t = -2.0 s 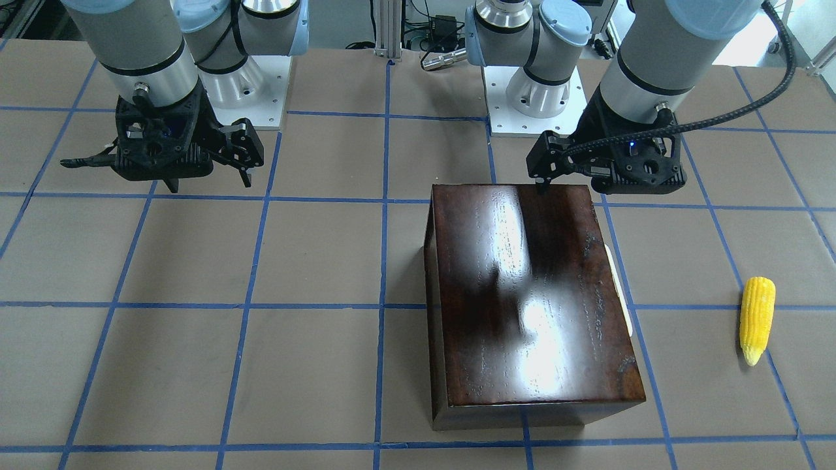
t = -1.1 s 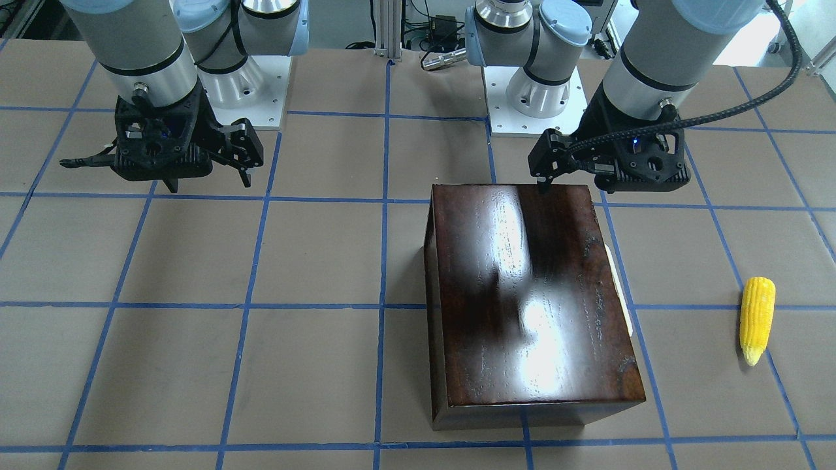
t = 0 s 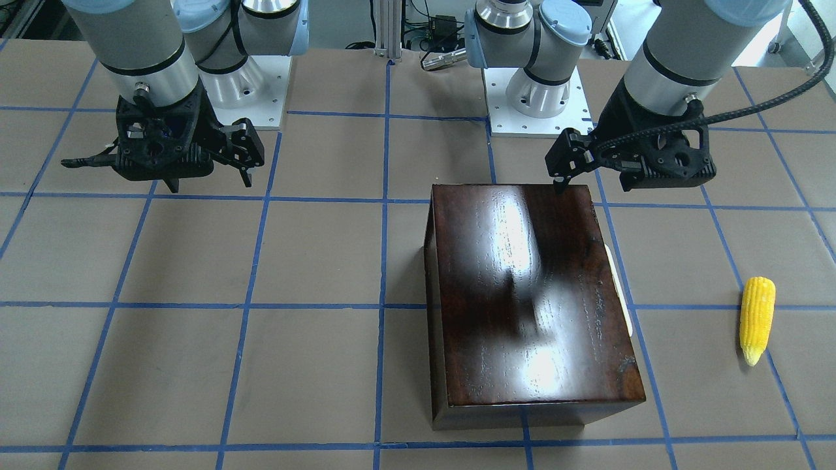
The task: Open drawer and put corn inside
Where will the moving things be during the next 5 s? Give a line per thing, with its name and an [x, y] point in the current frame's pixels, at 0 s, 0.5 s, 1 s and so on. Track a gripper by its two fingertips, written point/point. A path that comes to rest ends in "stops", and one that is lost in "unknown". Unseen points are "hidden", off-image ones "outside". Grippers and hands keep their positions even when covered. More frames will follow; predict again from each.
robot's left gripper: [619, 188]/[557, 190] [654, 195]/[593, 200] [717, 211]/[661, 211] [741, 242]/[689, 231] [715, 267]/[668, 254] [690, 289]/[647, 276] [670, 300]/[628, 292] [659, 307]/[618, 301] [653, 309]/[613, 302] stops

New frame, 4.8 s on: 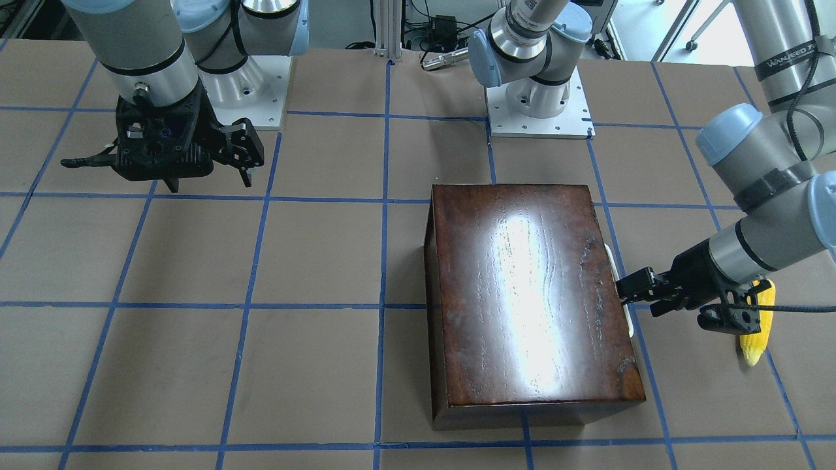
wooden drawer with white handle: [583, 295] [585, 295] [591, 295] [598, 295] [606, 295] [614, 295] [623, 296] [633, 296] [643, 296] [650, 297] [655, 298]
robot's left gripper: [648, 312]/[609, 306] [653, 313]/[613, 306] [659, 313]/[619, 304] [666, 313]/[627, 303] [673, 314]/[633, 302] [684, 316]/[642, 303] [690, 317]/[648, 303] [704, 316]/[663, 301] [719, 317]/[677, 301] [731, 318]/[688, 302] [744, 319]/[700, 302]

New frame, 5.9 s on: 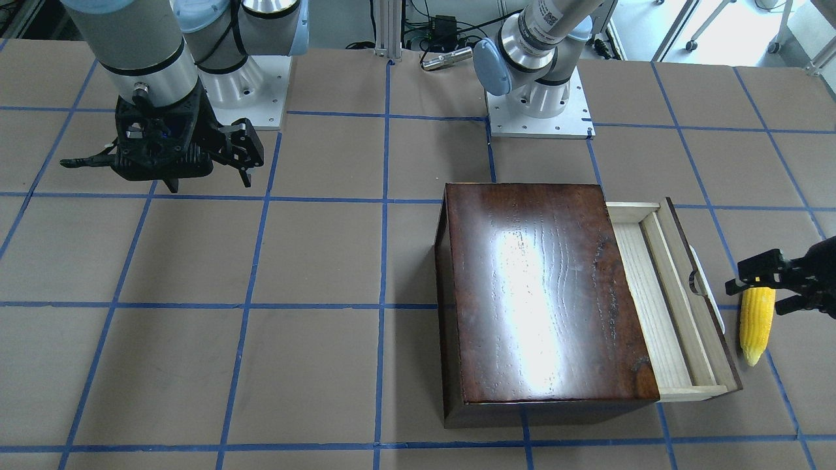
yellow corn cob: [756, 319] [756, 319] [756, 319] [756, 319] [761, 318] [773, 317] [786, 316] [810, 306] [804, 295] [746, 295] [687, 295]
robot's left gripper: [773, 309]/[727, 291] [826, 298]/[778, 276] [824, 310]/[780, 283] [791, 322]/[752, 296] [779, 328]/[742, 301] [774, 326]/[741, 303] [776, 317]/[759, 305] [824, 308]/[803, 297] [829, 284]/[812, 279] [748, 283]/[731, 281] [686, 285]/[671, 285]

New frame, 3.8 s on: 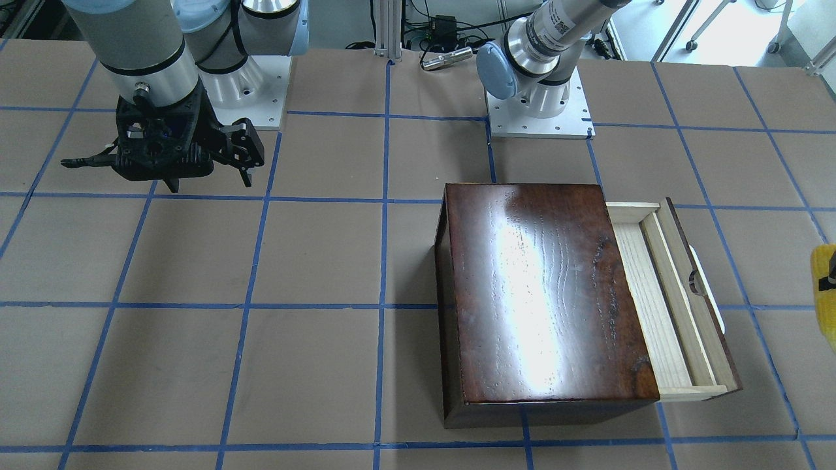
yellow corn cob: [829, 295] [771, 295] [712, 295] [676, 298] [664, 303] [652, 308] stops
robot's left gripper: outside/[818, 288] [788, 281]/[770, 278] [706, 286]/[690, 285] [671, 286]/[657, 286] [662, 289]/[647, 289] [674, 298]/[637, 299] [697, 300]/[646, 301] [718, 284]/[660, 287] [657, 254]/[593, 258] [611, 232]/[546, 234] [589, 206]/[524, 205]

